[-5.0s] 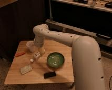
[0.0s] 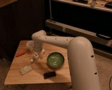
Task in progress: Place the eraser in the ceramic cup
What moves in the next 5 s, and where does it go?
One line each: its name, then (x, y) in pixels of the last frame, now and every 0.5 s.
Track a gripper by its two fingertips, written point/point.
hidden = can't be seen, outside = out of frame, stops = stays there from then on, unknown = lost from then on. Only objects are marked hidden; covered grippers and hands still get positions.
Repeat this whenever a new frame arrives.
robot's right gripper: (40, 59)/(31, 52) (40, 59)/(31, 52) (43, 63)/(34, 54) (46, 66)/(38, 57) (43, 65)/(37, 59) (45, 67)/(37, 59) (48, 71)/(39, 61) (49, 75)/(40, 64) (51, 77)/(44, 65) (51, 76)/(43, 65) (51, 76)/(43, 65)

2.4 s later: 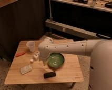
robot's right gripper: (45, 66)/(38, 59) (48, 70)/(39, 60) (48, 74)/(40, 64) (51, 77)/(43, 66) (51, 76)/(43, 65) (52, 76)/(44, 65) (52, 76)/(44, 65) (52, 76)/(43, 65) stops

